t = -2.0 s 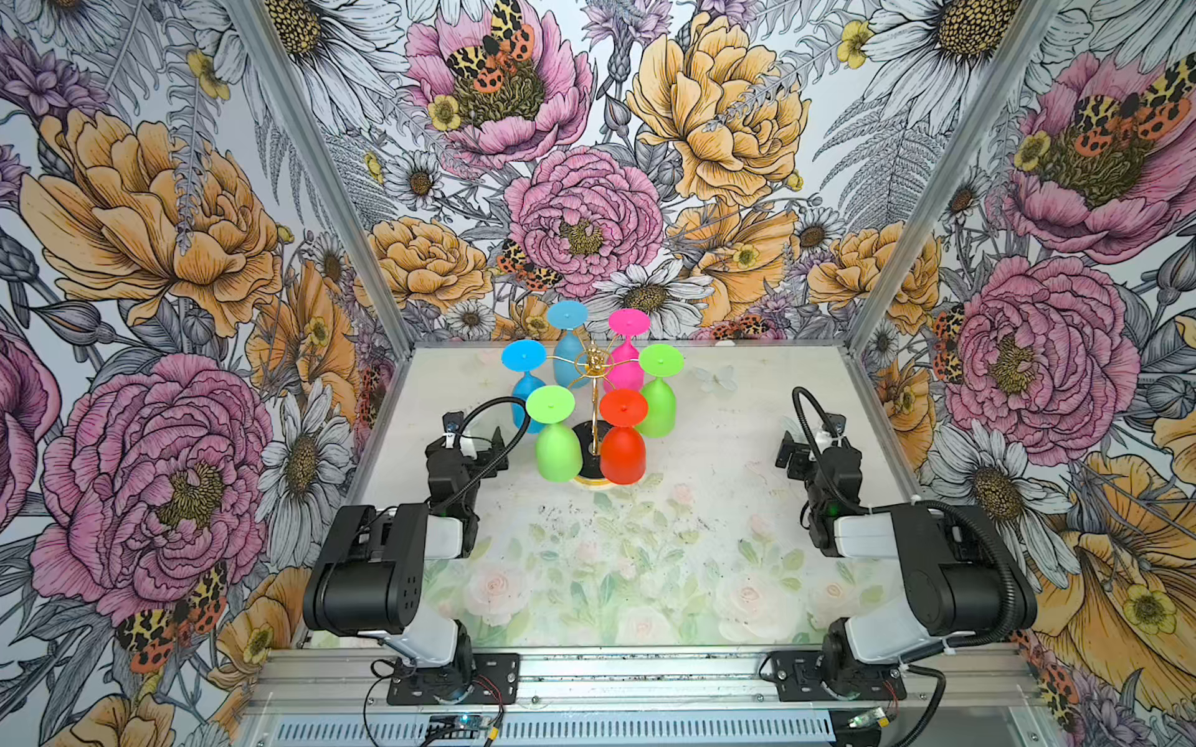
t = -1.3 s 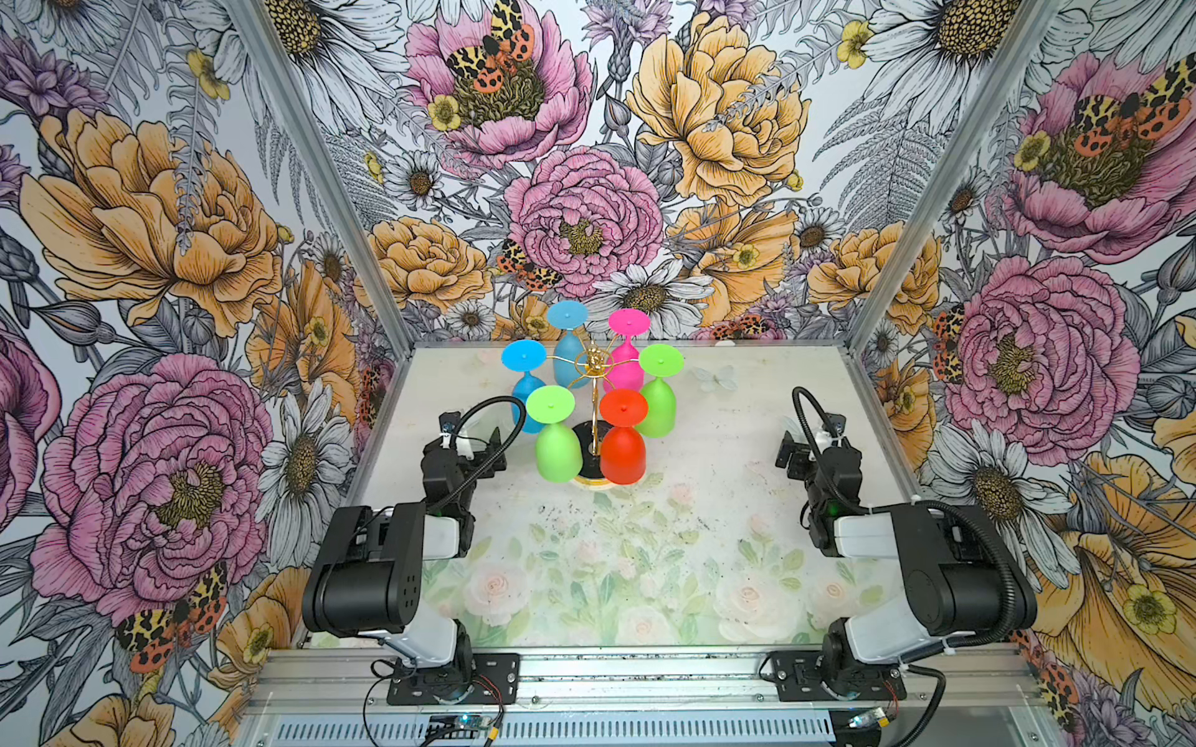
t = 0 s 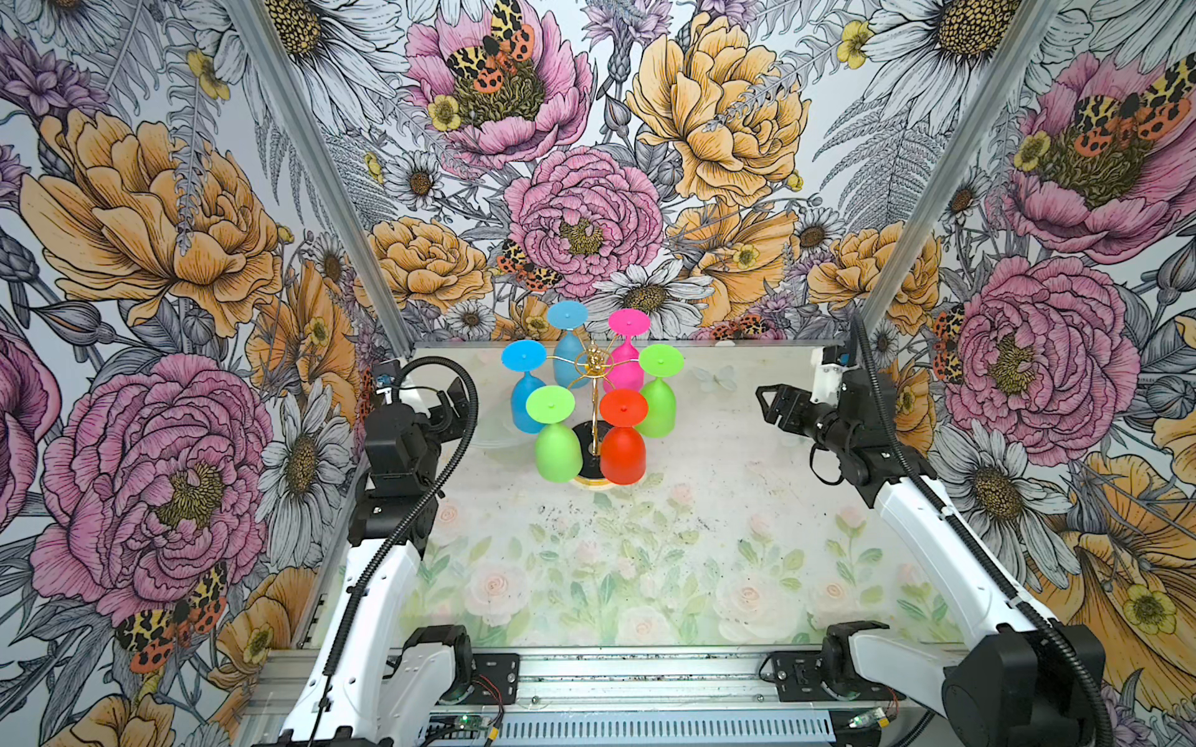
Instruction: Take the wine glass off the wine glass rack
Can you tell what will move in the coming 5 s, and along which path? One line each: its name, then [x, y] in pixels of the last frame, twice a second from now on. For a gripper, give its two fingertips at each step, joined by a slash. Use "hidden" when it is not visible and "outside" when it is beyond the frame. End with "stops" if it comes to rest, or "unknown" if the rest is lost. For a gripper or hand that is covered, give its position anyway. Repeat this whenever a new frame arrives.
red wine glass: [622, 441] [622, 441] [622, 441] [622, 440] [623, 437] [626, 430] [617, 425] [616, 417] stops
robot's left gripper: [404, 396]/[460, 381] [444, 409]/[495, 407] [462, 411]/[510, 417] [465, 412]/[513, 421] [465, 416]/[513, 425] stops
robot's right gripper: [757, 391]/[788, 399] [693, 383]/[709, 389] [650, 400]/[662, 405] [637, 406]/[645, 410] [637, 401]/[641, 404] [638, 399]/[639, 400] [635, 399]/[635, 400] [638, 390]/[638, 391] [638, 384]/[638, 384] [632, 374]/[632, 374] [625, 378]/[625, 379]

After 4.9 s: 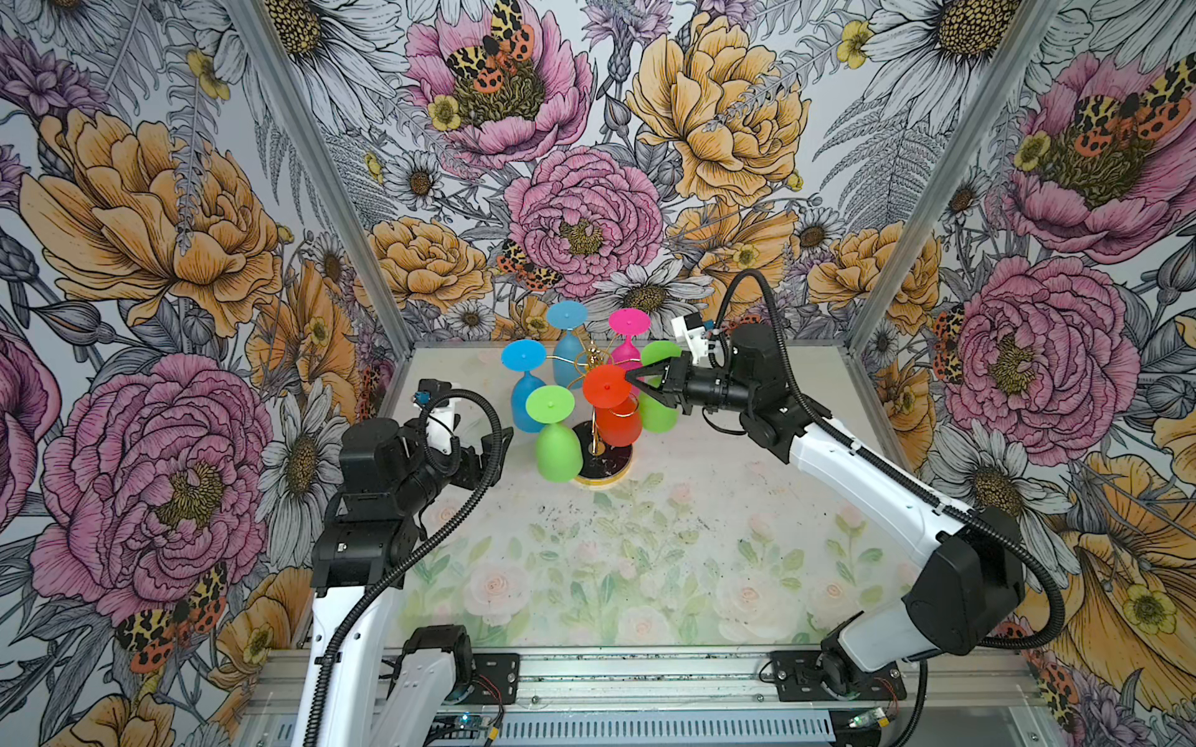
red wine glass: [613, 407] [611, 418] [615, 431] [624, 452] [634, 459] [639, 463] [645, 459] [642, 455] [657, 469] [667, 480] [666, 478]
robot's left gripper: [460, 418]/[511, 431] [461, 421]/[511, 434] [476, 422]/[522, 438] [513, 437]/[543, 455] [591, 472]/[609, 487] [614, 464]/[628, 471] [630, 466]/[636, 470] [635, 471]/[636, 472] [648, 487]/[649, 488] [662, 525]/[663, 527] [658, 535]/[659, 537]
robot's right gripper: [626, 376]/[626, 377] [616, 388]/[617, 388] [626, 404]/[626, 404] [638, 430]/[638, 431] [651, 445]/[651, 445] [659, 448]/[660, 448] [666, 445]/[666, 445] [670, 450]/[671, 450] [707, 444]/[715, 445] [725, 447]/[750, 453] [714, 435]/[738, 439]

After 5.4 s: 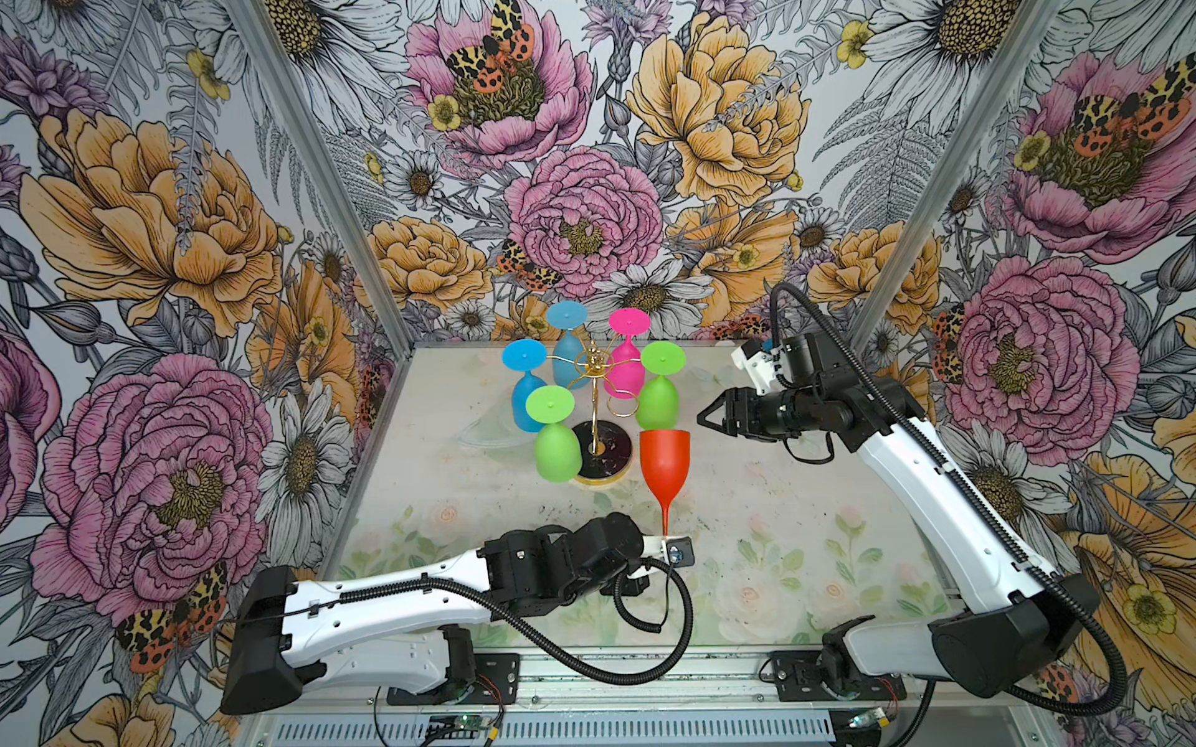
red wine glass: [665, 476] [672, 476] [672, 471] [674, 470] [677, 471] [696, 462] [717, 432] [713, 393] [697, 359] [689, 360] [685, 363]
robot's left gripper: [651, 538]/[651, 540] [648, 532]/[648, 534] [646, 525]/[645, 526] [641, 522]/[641, 523] [642, 515]/[640, 530] [642, 517]/[649, 549] [584, 476]/[621, 512] [558, 480]/[597, 509] stops
robot's right gripper: [699, 420]/[722, 424] [689, 417]/[709, 421] [690, 427]/[703, 430] [692, 435]/[698, 436] [699, 440]/[699, 440] [720, 431]/[721, 431] [753, 406]/[754, 406] [741, 366]/[742, 366] [721, 339]/[722, 339] [711, 339]/[712, 339] [706, 343]/[707, 343]

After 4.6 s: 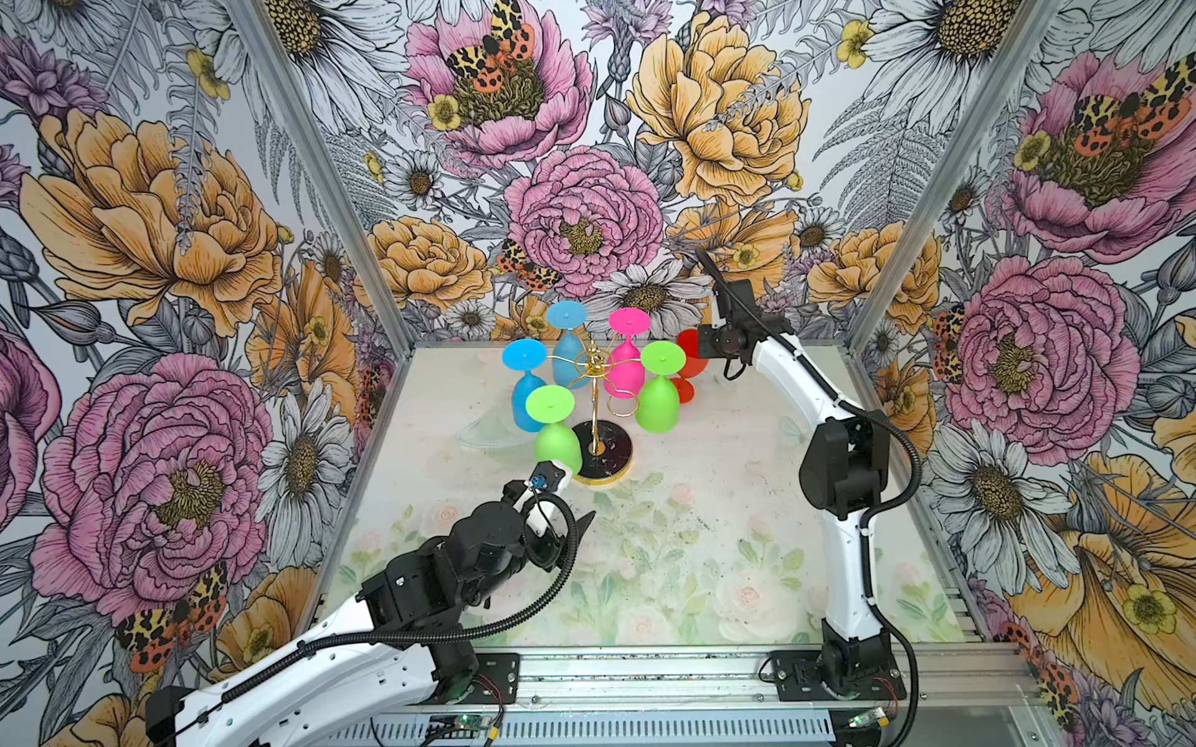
robot's left gripper: [551, 483]/[592, 514] [550, 484]/[592, 515] [551, 484]/[593, 517] [551, 485]/[594, 517] [552, 485]/[594, 518] [540, 477]/[585, 505] [528, 471]/[573, 495] stops
robot's right gripper: [710, 341]/[711, 341] [706, 343]/[707, 343] [702, 344]/[707, 343] [696, 345]/[718, 344] [716, 325]/[744, 328] [704, 350]/[724, 356] [684, 355]/[699, 363] [675, 353]/[686, 360] [675, 354]/[681, 359] [676, 355]/[677, 356] [672, 355]/[672, 355]

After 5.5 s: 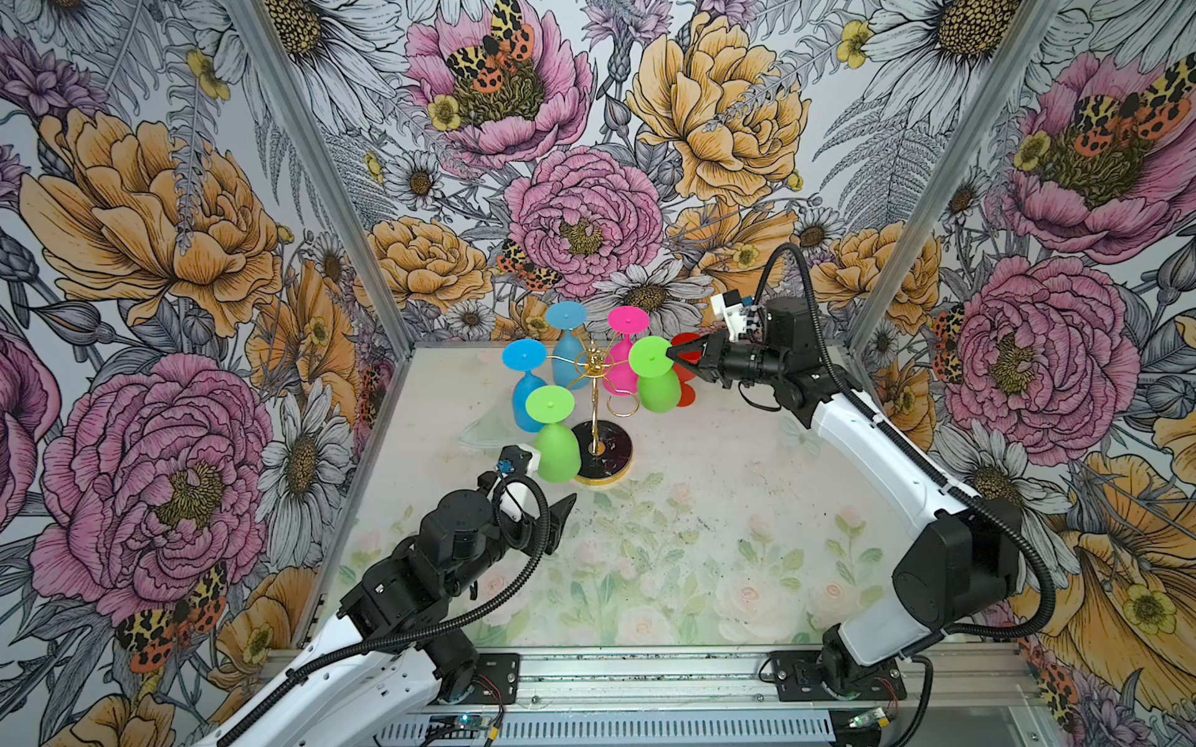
green wine glass: [656, 375] [644, 378] [644, 385] [655, 400] [666, 419] [667, 437] [660, 454] [653, 461] [651, 458] [656, 462] [665, 478]
robot's left gripper: [529, 472]/[574, 497] [529, 472]/[574, 497] [530, 473]/[575, 497] [562, 465]/[603, 491] [591, 462]/[626, 482] [618, 463]/[643, 476] [629, 463]/[649, 473] [640, 466]/[650, 471] [647, 469]/[648, 470] [655, 479]/[656, 480] [668, 510]/[669, 511]
robot's right gripper: [668, 352]/[668, 353] [655, 354]/[656, 354] [655, 361]/[656, 361] [670, 379]/[671, 379] [685, 411]/[686, 411] [687, 435]/[687, 435] [679, 452]/[680, 451] [674, 456]/[675, 456] [674, 455]/[675, 454] [711, 428]/[718, 425] [728, 436]/[746, 441]

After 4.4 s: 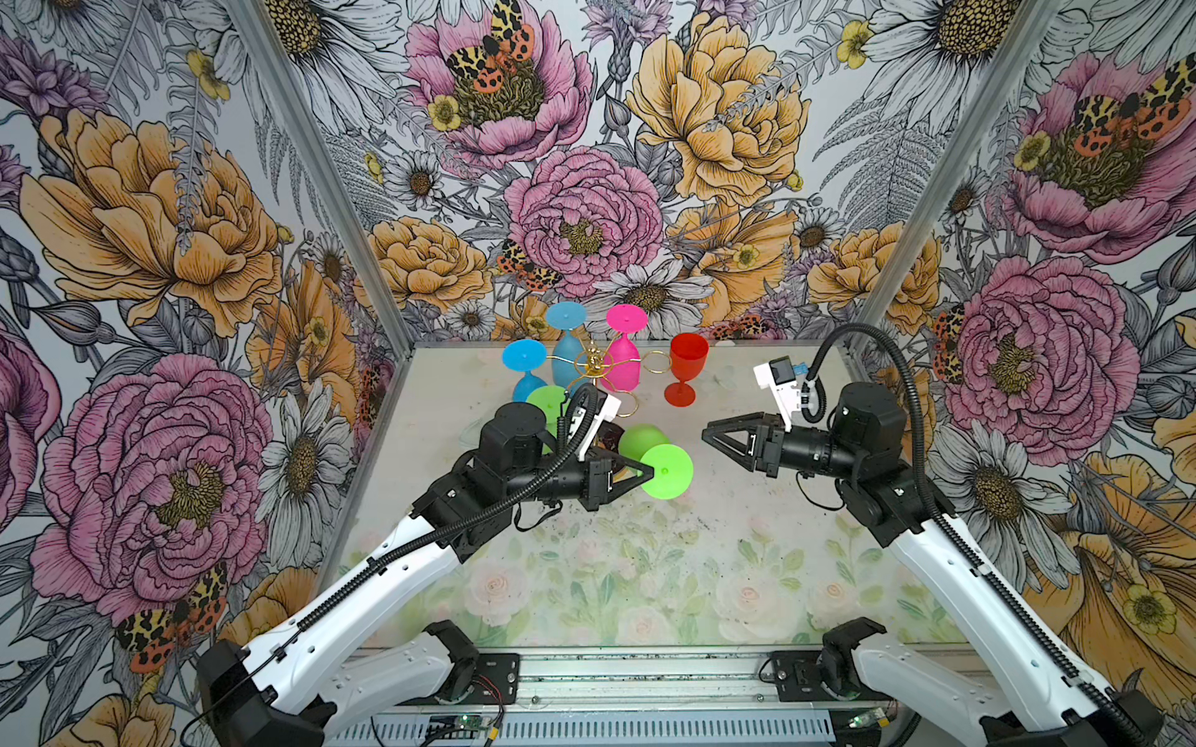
green wine glass: [654, 459] [663, 475] [670, 482] [672, 478] [674, 475] [673, 471] [668, 466] [670, 466] [673, 466] [681, 461] [710, 446]
robot's left gripper: [652, 473]/[653, 474] [667, 503]/[668, 504] [664, 522]/[665, 524] [660, 533]/[660, 535] [648, 534]/[648, 535] [649, 521]/[649, 522] [642, 518]/[641, 519] [641, 515]/[640, 516] [642, 514]/[640, 519] [646, 525]/[642, 547] [615, 497]/[634, 537]
robot's right gripper: [703, 433]/[708, 427] [723, 434]/[739, 439] [732, 432]/[753, 438] [719, 420]/[742, 426] [697, 406]/[717, 411] [692, 421]/[710, 424] [689, 431]/[703, 433] [689, 436]/[694, 437] [695, 437]/[696, 437] [708, 433]/[708, 433] [739, 422]/[740, 422]

